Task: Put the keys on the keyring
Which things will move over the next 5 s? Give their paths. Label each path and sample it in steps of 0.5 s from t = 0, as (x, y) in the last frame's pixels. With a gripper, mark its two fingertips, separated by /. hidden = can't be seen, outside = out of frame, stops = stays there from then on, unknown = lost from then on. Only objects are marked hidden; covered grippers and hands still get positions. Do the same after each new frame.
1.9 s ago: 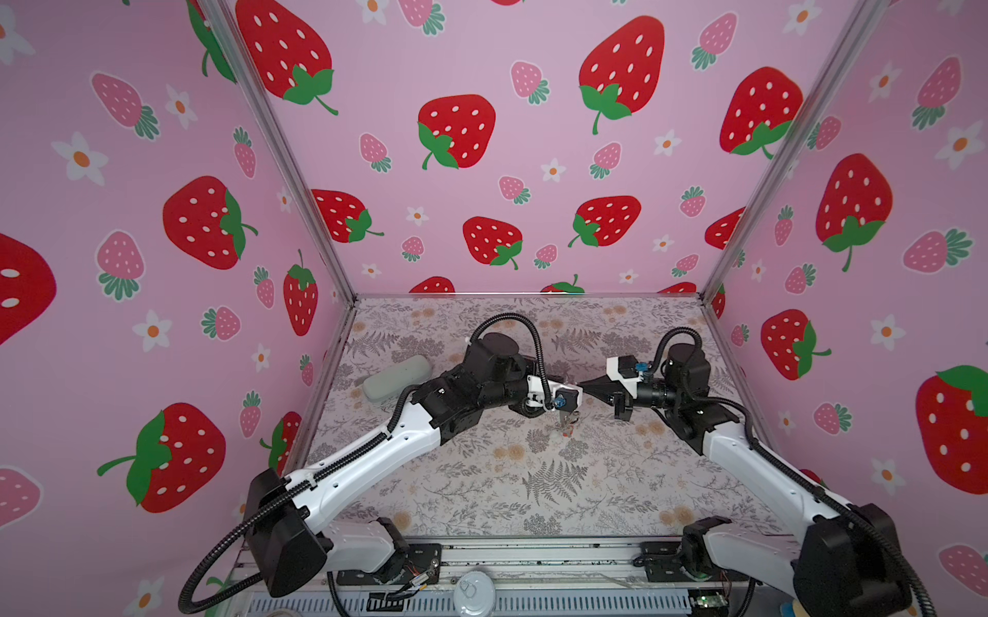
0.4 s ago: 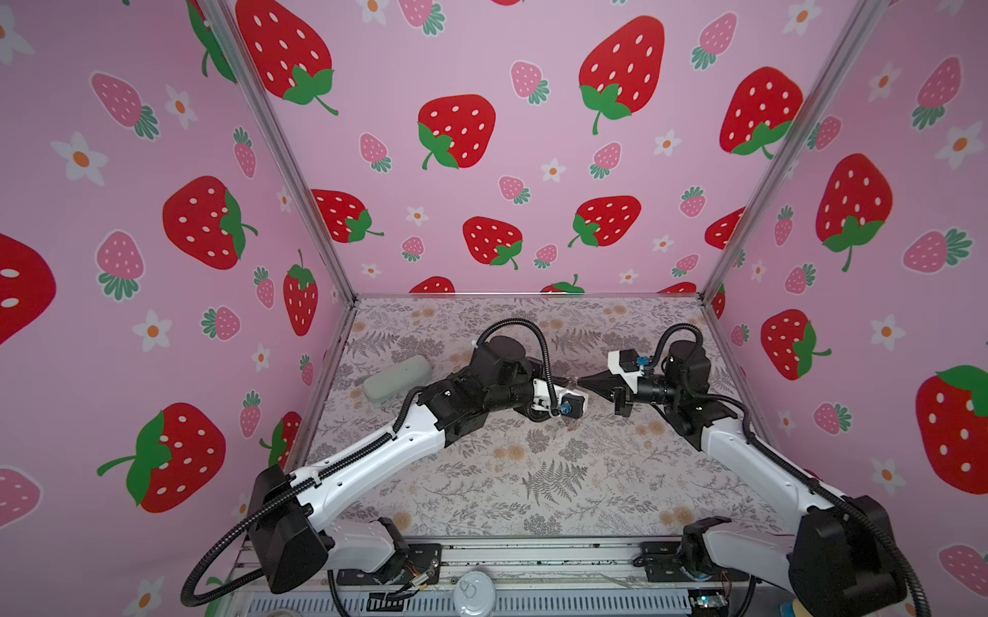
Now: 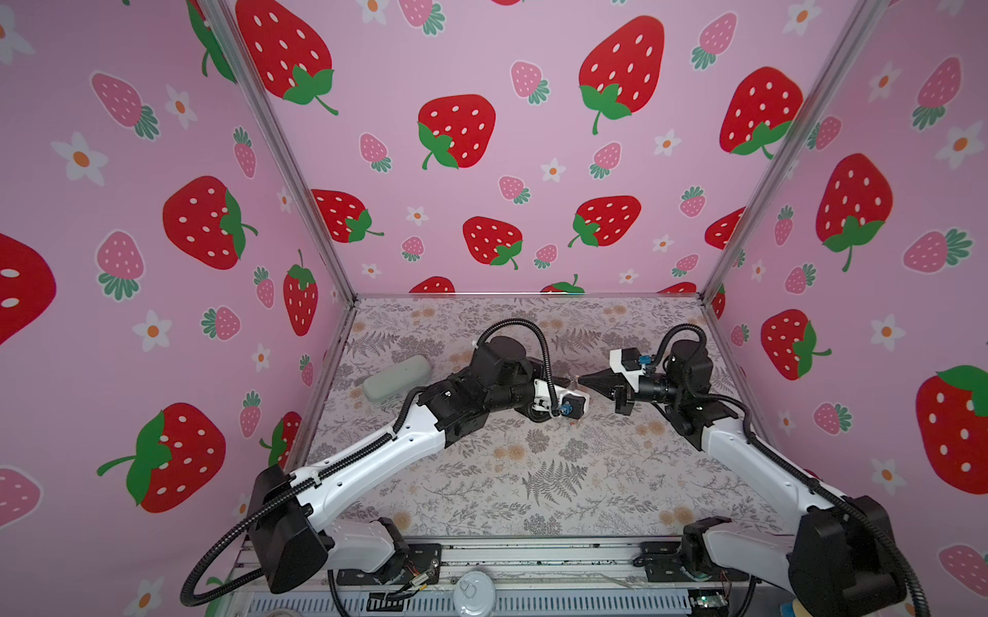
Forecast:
robot's left gripper: (568, 381)/(568, 381) (568, 382)/(568, 382) (565, 379)/(565, 379) (567, 379)/(567, 379) (566, 379)/(566, 379) (567, 380)/(567, 380) (570, 386)/(570, 386) (570, 387)/(570, 387) (546, 375)/(546, 375) (525, 413)/(525, 413) (495, 430)/(495, 430)

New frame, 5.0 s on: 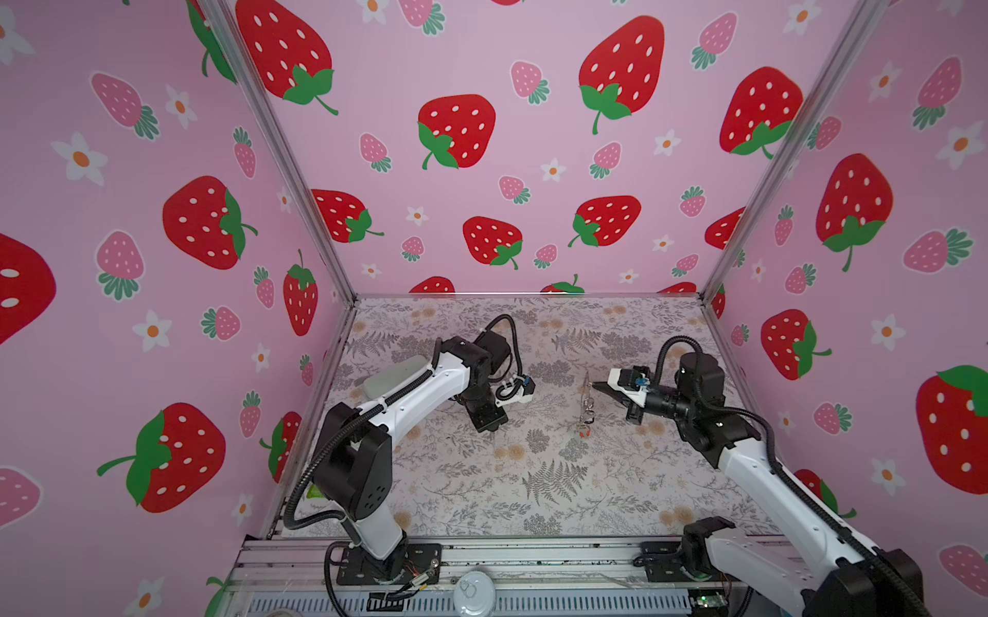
robot's left gripper: (495, 430)/(495, 430) (507, 440)/(507, 440) (521, 433)/(521, 433) (524, 413)/(529, 422) (514, 425)/(521, 432) (519, 423)/(525, 431) (519, 426)/(525, 434) (518, 427)/(525, 436) (524, 433)/(526, 436) stops

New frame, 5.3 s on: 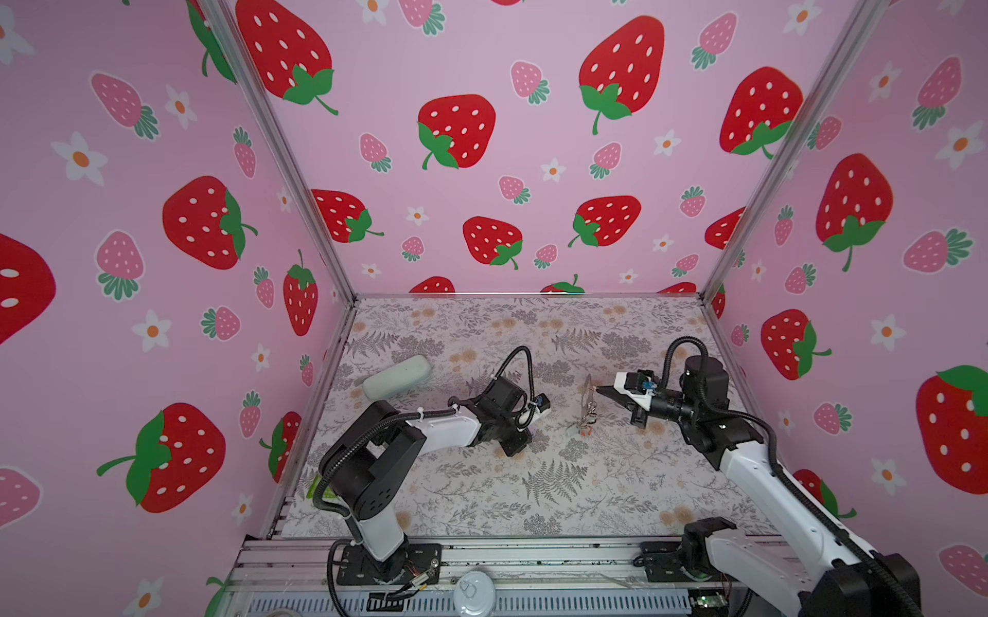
large metal keyring plate: (588, 401) (589, 401) (589, 400) (582, 401) (572, 402) (562, 401) stops
orange-headed key: (585, 429) (585, 429) (584, 428) (579, 430) (572, 430) (563, 427) (553, 427) stops
robot's left gripper: (526, 435)/(529, 440) (527, 433)/(530, 438) (532, 435)/(532, 435) (532, 418)/(532, 418) (539, 376)/(539, 376) (550, 379)/(550, 379) stops
robot's right gripper: (597, 388)/(597, 388) (597, 388)/(597, 388) (597, 388)/(597, 388) (593, 388)/(593, 388) (568, 394)/(568, 394) (565, 386)/(565, 386) stops

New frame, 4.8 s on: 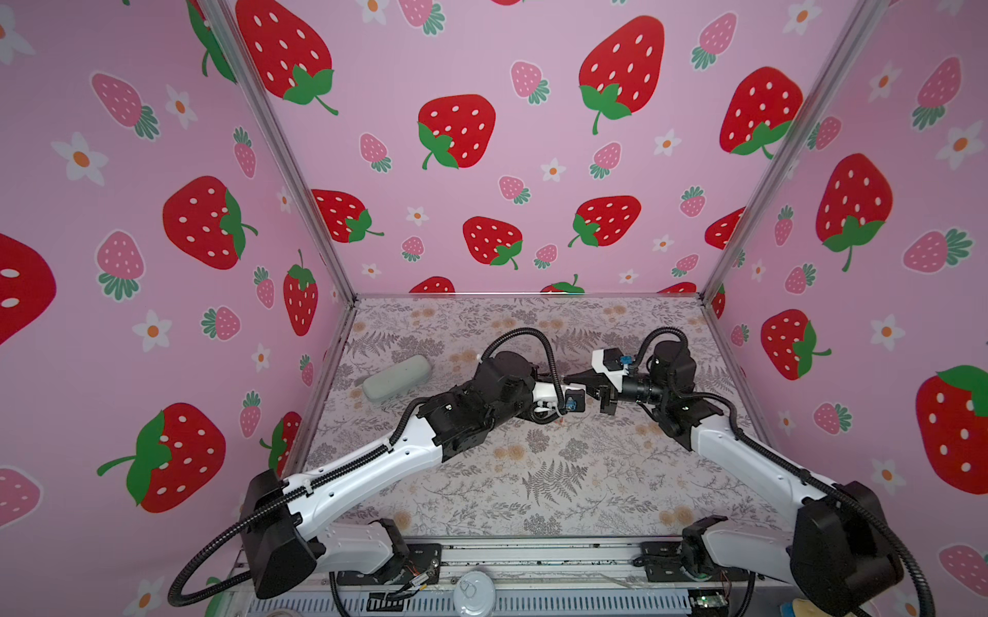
robot's left gripper: (553, 375)/(553, 375) (554, 377)/(554, 377) (550, 380)/(550, 380) (552, 385)/(552, 385) (553, 387)/(553, 387) (556, 388)/(556, 388) (557, 389)/(557, 389) (562, 383)/(560, 388) (566, 359)/(563, 383) (540, 317)/(549, 358) (527, 344)/(532, 360)

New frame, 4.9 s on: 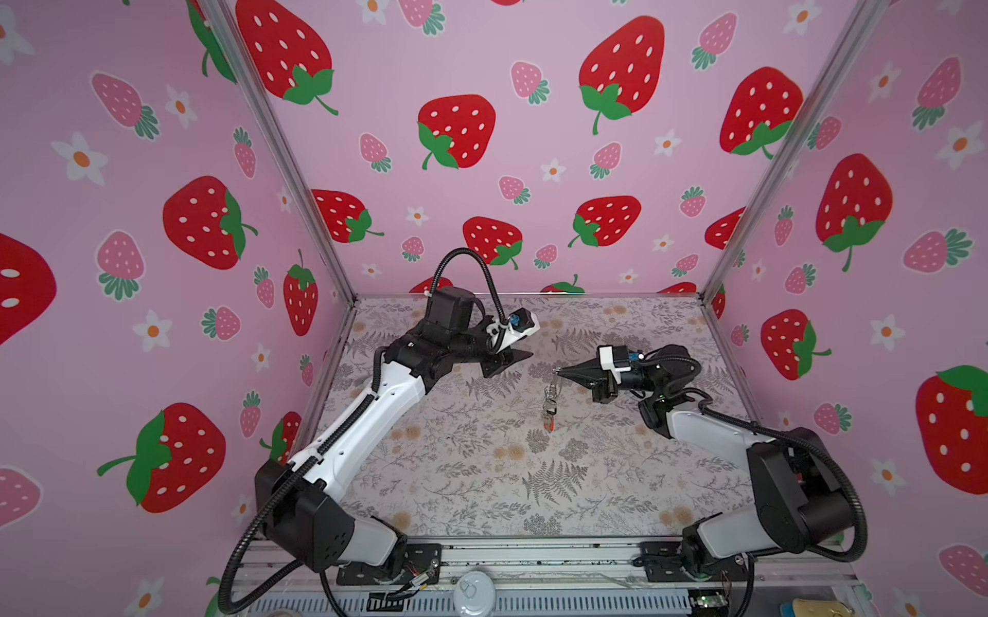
large metal keyring plate: (551, 392) (551, 392) (552, 392) (554, 392) (551, 391) (550, 393) (546, 397) (554, 411) (556, 414) (548, 412) (542, 410)
orange-headed key: (548, 423) (549, 421) (552, 420) (557, 418) (548, 415) (547, 421) (539, 428) (554, 446) (554, 439) (542, 436) (535, 439)
robot's left gripper: (526, 338)/(531, 354) (549, 371)/(551, 380) (552, 371)/(553, 376) (553, 372)/(553, 373) (556, 370)/(556, 374) (556, 371)/(556, 372) (547, 381)/(547, 381) (557, 400)/(557, 400) (557, 401)/(557, 401) (555, 398)/(555, 398) (552, 394)/(552, 394)
robot's right gripper: (559, 371)/(559, 371) (559, 370)/(559, 370) (559, 370)/(559, 370) (559, 370)/(559, 370) (559, 370)/(559, 370) (560, 371)/(560, 364) (573, 373)/(575, 359) (566, 389)/(568, 369) (565, 402)/(564, 385) (562, 399)/(561, 395) (562, 389)/(562, 388)

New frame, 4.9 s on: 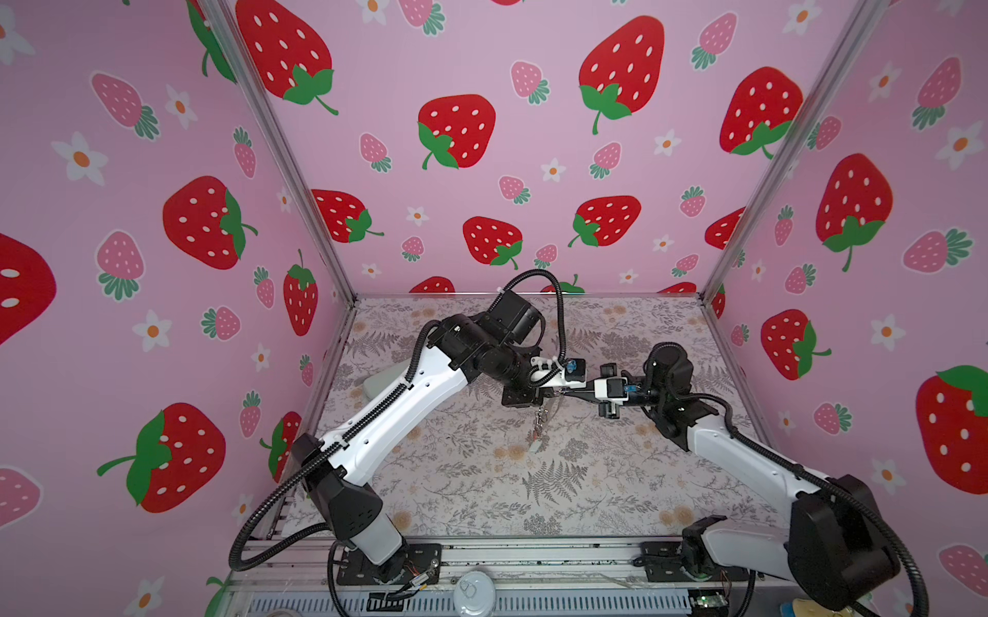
large metal keyring plate: (542, 412) (542, 406) (562, 395) (562, 387) (558, 393) (559, 395) (560, 385) (566, 374) (572, 374) (573, 380) (576, 381)
orange-headed key: (534, 441) (539, 432) (567, 426) (563, 410) (558, 418) (566, 427) (567, 409) (568, 395) (575, 397) (579, 410) (579, 401)
robot's left gripper: (552, 395)/(552, 396) (554, 385)/(554, 385) (561, 372)/(561, 372) (564, 370)/(564, 370) (563, 374)/(563, 374) (564, 373)/(564, 373) (565, 365)/(565, 365) (573, 350)/(573, 350) (576, 352)/(576, 352) stops
robot's right gripper: (562, 392)/(562, 391) (564, 380)/(564, 380) (569, 370)/(570, 369) (574, 375)/(582, 357) (572, 378)/(576, 360) (569, 371)/(570, 371) (569, 364)/(569, 364) (572, 348)/(572, 348) (589, 345)/(596, 334) (590, 356)/(592, 346) (583, 362)/(584, 355)

